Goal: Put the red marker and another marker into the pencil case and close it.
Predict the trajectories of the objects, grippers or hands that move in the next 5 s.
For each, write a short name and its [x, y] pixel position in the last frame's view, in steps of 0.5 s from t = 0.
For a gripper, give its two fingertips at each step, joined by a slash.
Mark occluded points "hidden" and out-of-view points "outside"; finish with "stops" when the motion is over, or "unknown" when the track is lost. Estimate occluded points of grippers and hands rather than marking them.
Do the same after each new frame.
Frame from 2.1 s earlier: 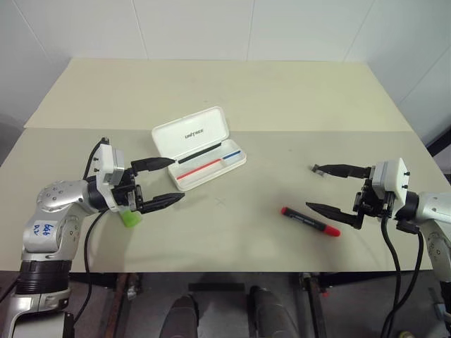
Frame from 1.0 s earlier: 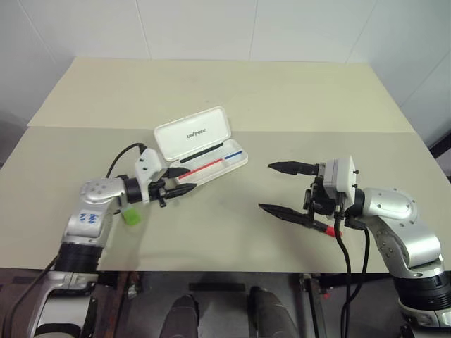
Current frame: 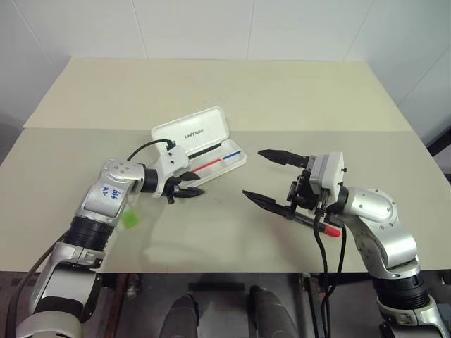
white pencil case: [199, 149] [204, 152] [217, 164] [227, 186] [226, 185] [224, 181] [225, 177] [224, 177] [220, 177] stops
red-capped black marker: [311, 222] [311, 222] [312, 223] [311, 222] [311, 222] [311, 222] [311, 222] [310, 221] [307, 219] [310, 206] [318, 163]
left gripper: [200, 177]/[205, 192] [199, 187]/[202, 193] [201, 195]/[203, 200] [201, 218]/[201, 222] [202, 215]/[202, 223] [202, 202]/[201, 228] [185, 191]/[185, 224] [181, 162]/[183, 202] [178, 167]/[175, 206] [173, 169]/[170, 208] [170, 168]/[169, 205]
right gripper: [257, 152]/[242, 191] [256, 145]/[241, 185] [259, 143]/[243, 184] [269, 146]/[253, 185] [273, 149]/[258, 188] [277, 151]/[262, 190] [300, 164]/[283, 198] [322, 194]/[307, 222] [320, 206]/[310, 227] [314, 202]/[310, 209] [324, 160]/[320, 168]

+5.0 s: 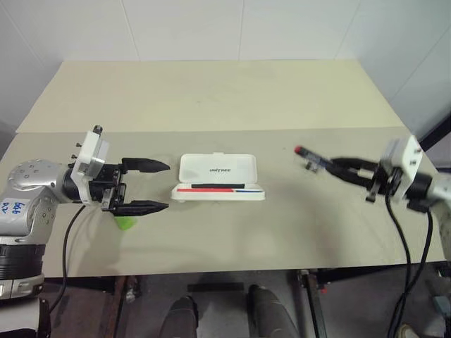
white pencil case: [218, 177] [218, 177] [218, 178] [214, 182] [214, 186] [215, 187] [215, 187] [214, 189] [216, 189] stops
red-capped black marker: [323, 163] [251, 162] [223, 172] [214, 187] [213, 196] [213, 196] [213, 197] [214, 198] [216, 197] stops
left gripper: [171, 168]/[169, 206] [169, 164]/[173, 200] [168, 171]/[172, 206] [171, 171]/[177, 206] [174, 174]/[180, 208] [174, 174]/[180, 208] [175, 173]/[180, 208] [174, 171]/[182, 205] [162, 157]/[182, 187] [105, 187]/[145, 193] [96, 215]/[137, 210]
right gripper: [330, 160]/[326, 168] [254, 157]/[254, 167] [226, 168]/[226, 177] [218, 183]/[217, 192] [218, 192]/[216, 202] [216, 192]/[215, 202] [215, 192]/[214, 202] [216, 170]/[215, 207] [225, 156]/[221, 198] [260, 161]/[257, 200] [265, 164]/[266, 205]

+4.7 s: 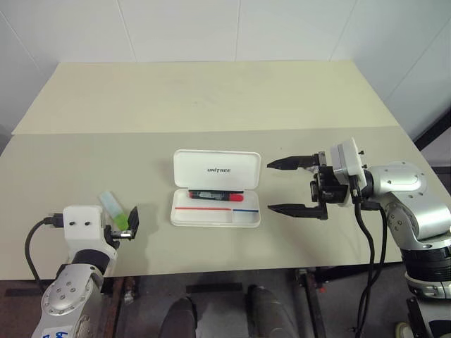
green translucent highlighter: [114, 211] [118, 210] [122, 205] [117, 176] [132, 127] [179, 145] [215, 194] [216, 210] [209, 211] [211, 213] [213, 216]
small grey eraser: [312, 167] [315, 167] [316, 168] [317, 168] [319, 170] stops
left gripper: [90, 210]/[137, 206] [102, 220]/[138, 214] [111, 220]/[134, 215] [107, 194]/[126, 190] [120, 147]/[139, 149] [161, 155]/[173, 167] [194, 191]/[196, 207] [198, 203]/[197, 218] [192, 204]/[192, 219] [194, 205]/[193, 220] [198, 201]/[194, 224]
right gripper: [266, 165]/[267, 207] [264, 162]/[265, 204] [262, 158]/[262, 201] [263, 157]/[262, 200] [279, 156]/[273, 196] [301, 154]/[289, 193] [315, 153]/[298, 191] [317, 152]/[298, 189] [315, 151]/[296, 188] stops

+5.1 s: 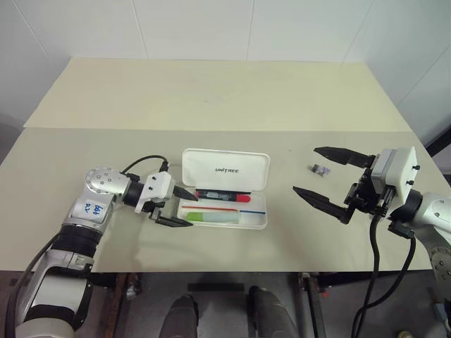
white pencil case: [224, 189] [224, 189] [224, 189] [224, 189] [224, 189] [224, 189] [224, 189] [223, 189] [216, 189] stops
small grey eraser: [321, 170] [321, 170] [321, 170] [321, 170] [321, 170] [321, 170] [321, 170] [319, 170] [312, 166] [302, 169] [291, 175]
left gripper: [199, 200]/[194, 225] [200, 190]/[196, 219] [201, 182]/[200, 214] [204, 180]/[204, 213] [201, 173]/[203, 206] [203, 188]/[202, 221] [204, 177]/[205, 212] [209, 160]/[206, 200] [204, 137]/[206, 176] [204, 139]/[205, 179] [195, 156]/[195, 194]
right gripper: [313, 149]/[292, 187] [310, 148]/[290, 186] [308, 147]/[288, 185] [307, 145]/[286, 183] [306, 143]/[286, 181] [306, 142]/[286, 180] [302, 143]/[283, 180] [320, 151]/[305, 176] [321, 158]/[306, 177] [305, 164]/[297, 174] [293, 171]/[288, 179]

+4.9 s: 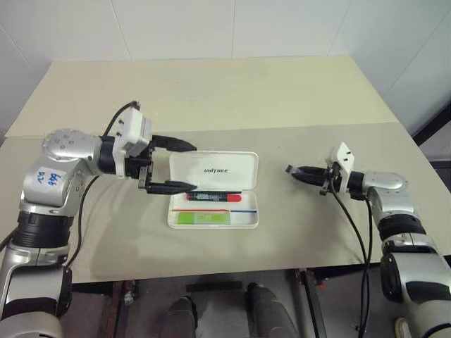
white pencil case: [214, 189] [216, 189] [218, 189] [219, 189] [220, 189] [223, 189] [221, 189] [222, 189] [224, 190] [223, 198] [223, 209]
red-capped black marker: [214, 197] [216, 196] [218, 196] [219, 196] [219, 197] [222, 201] [220, 199] [221, 199] [223, 200] [222, 203] hidden
green translucent highlighter: [204, 218] [206, 217] [207, 217] [209, 217] [209, 217] [211, 218] [210, 217] [211, 217] [212, 217] [213, 221] [213, 224]
small grey eraser: [295, 171] [276, 189] [262, 201] [249, 214] [247, 219] [249, 220] [247, 220] [249, 220] [250, 220] stops
left gripper: [197, 149]/[197, 187] [187, 187]/[185, 224] [191, 189]/[189, 226] [194, 191]/[193, 229] [196, 189]/[195, 227] [192, 186]/[192, 221] [181, 196]/[181, 199] [186, 178]/[187, 181] [192, 161]/[192, 164] [197, 162]/[197, 165] [204, 189]/[204, 192]
right gripper: [297, 168]/[292, 175] [278, 184]/[273, 194] [265, 196]/[261, 206] [251, 208]/[248, 219] [247, 201]/[247, 230] [266, 174]/[261, 209] [297, 168]/[288, 203] [296, 166]/[286, 200] [296, 164]/[284, 198] [295, 162]/[283, 197] [292, 164]/[280, 198]

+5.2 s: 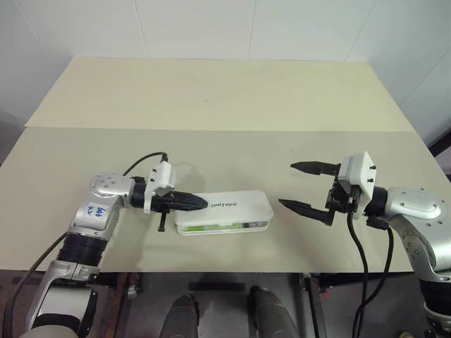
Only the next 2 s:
left gripper: [208, 203]/[208, 206] [215, 208]/[215, 211] [200, 193]/[203, 204] [182, 173]/[188, 194] [171, 160]/[181, 187]
right gripper: [290, 165]/[278, 199] [290, 165]/[276, 199] [296, 164]/[281, 196] [302, 162]/[287, 194] [316, 156]/[299, 187]

